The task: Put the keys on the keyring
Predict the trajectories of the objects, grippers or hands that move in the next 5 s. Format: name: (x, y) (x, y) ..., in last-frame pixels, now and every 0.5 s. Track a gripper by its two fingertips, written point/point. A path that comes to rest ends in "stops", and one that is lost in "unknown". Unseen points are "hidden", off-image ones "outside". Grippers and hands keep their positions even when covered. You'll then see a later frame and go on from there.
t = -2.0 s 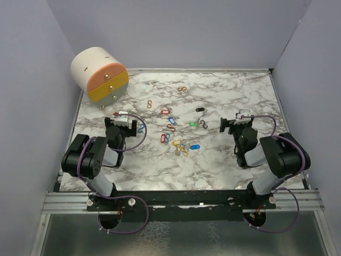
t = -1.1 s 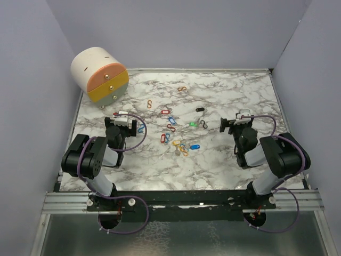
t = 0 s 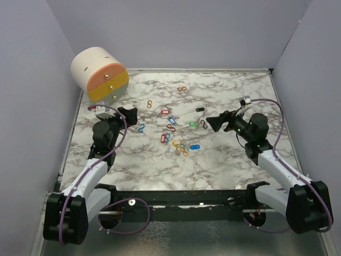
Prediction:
robot's left gripper: (121, 111)/(136, 108) (136, 114)/(152, 112) (134, 121)/(148, 121) (135, 126)/(147, 126) (137, 127)/(146, 127) stops
robot's right gripper: (207, 118)/(220, 114) (202, 119)/(215, 117) stops

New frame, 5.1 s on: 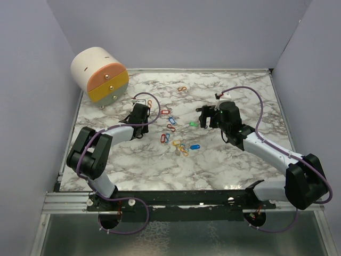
robot's left gripper: (139, 128)/(144, 128) (141, 127)/(142, 127) (150, 125)/(150, 125) (153, 126)/(153, 126) (153, 127)/(154, 127) (153, 125)/(154, 125) (151, 124)/(152, 124) stops
robot's right gripper: (200, 118)/(216, 116) (200, 118)/(216, 116) (198, 117)/(210, 116) (196, 123)/(204, 122) (193, 108)/(202, 108) (183, 108)/(191, 107) (168, 109)/(175, 108) (165, 110)/(171, 110) (165, 110)/(170, 110) (166, 111)/(168, 111) (173, 114)/(174, 114)

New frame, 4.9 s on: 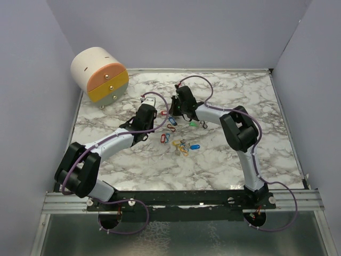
blue S-shaped carabiner: hidden hidden hidden hidden hidden hidden (161, 121) (165, 121) (173, 123) stops
key with red tag: (166, 113) (170, 115) (170, 115) (170, 116) (170, 116) (175, 116) (179, 120) (181, 125) hidden hidden hidden
robot's left gripper: (148, 124)/(149, 124) (149, 124)/(150, 124) (150, 124)/(150, 124) (150, 124)/(150, 124) (150, 124)/(150, 124) (150, 124)/(150, 124) (156, 120)/(157, 120) (166, 120)/(167, 120) (171, 123)/(171, 123) stops
robot's right gripper: (169, 113)/(170, 113) (178, 115)/(179, 114) (171, 112)/(177, 109) (167, 115)/(171, 112) (169, 114)/(170, 113) (175, 115)/(176, 115) (179, 114)/(180, 114) (176, 122)/(176, 122) (174, 124)/(174, 124) (173, 125)/(173, 125) (173, 127)/(173, 126)

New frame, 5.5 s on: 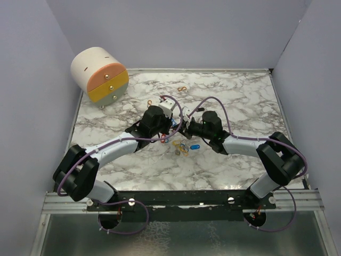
blue S-shaped carabiner: (174, 124) (176, 123) hidden hidden hidden (230, 103) stops
key with red tag: hidden (182, 123) (202, 105) (218, 103) (225, 105) hidden hidden hidden (225, 105) stops
robot's left gripper: (170, 122)/(171, 122) (157, 112)/(169, 115) (152, 113)/(167, 116) (154, 118)/(169, 121) (154, 118)/(169, 121) (153, 119)/(169, 122) (152, 120)/(168, 123) stops
robot's right gripper: (173, 129)/(173, 128) (176, 126)/(176, 126) (203, 99)/(204, 99) (221, 96)/(221, 96) (217, 97)/(225, 99) (199, 113)/(207, 113) (202, 123)/(210, 122) (202, 124)/(210, 123) (201, 124)/(208, 123) (205, 123)/(206, 123) (207, 122)/(208, 122)

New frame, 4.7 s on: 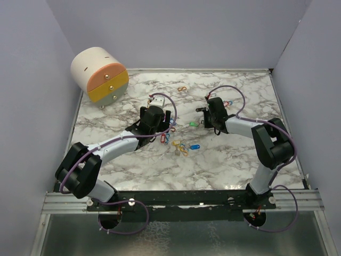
black S-shaped carabiner: (204, 124) (207, 120) (208, 118) (208, 117) (209, 117) (210, 118) (210, 119) (206, 121) (201, 122) stops
robot's left gripper: (150, 120)/(166, 122) (151, 122)/(166, 124) (153, 115)/(166, 116) (162, 114)/(173, 116) (177, 121)/(186, 124) (190, 118)/(197, 122) (194, 120)/(199, 124) (182, 116)/(189, 119) (179, 118)/(186, 122) stops
robot's right gripper: (205, 123)/(206, 123) (208, 118)/(209, 118) (208, 119)/(209, 118) (208, 118)/(209, 118) (209, 117)/(209, 117) (213, 116)/(214, 116) (215, 117)/(216, 117) (206, 120)/(207, 120) (201, 121)/(202, 121) (201, 121)/(201, 121) (202, 124)/(203, 124)

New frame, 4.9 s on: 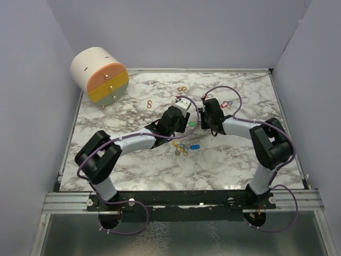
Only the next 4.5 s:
black S-shaped carabiner: (201, 124) (203, 123) (205, 123) (205, 123) (206, 119) (207, 114) (214, 113) (222, 118) (227, 126) (228, 126)
key with green tag: (194, 124) (196, 125) (200, 127) (202, 126) (204, 122) (205, 117) (212, 115) (220, 117) (224, 121) (224, 121)
robot's left gripper: (179, 118)/(186, 122) (180, 119)/(187, 122) (182, 120)/(190, 124) (188, 120)/(196, 126) (186, 120)/(194, 126) (180, 118)/(189, 123) (177, 119)/(187, 124) (176, 119)/(186, 124) (175, 119)/(185, 124) (172, 117)/(185, 122)
robot's right gripper: (202, 124)/(203, 124) (203, 123)/(204, 123) (205, 123)/(206, 123) (206, 122)/(207, 122) (207, 122)/(208, 121) (209, 113)/(210, 113) (215, 112)/(216, 112) (224, 113)/(227, 113) (225, 114)/(232, 114) (215, 114)/(223, 114)

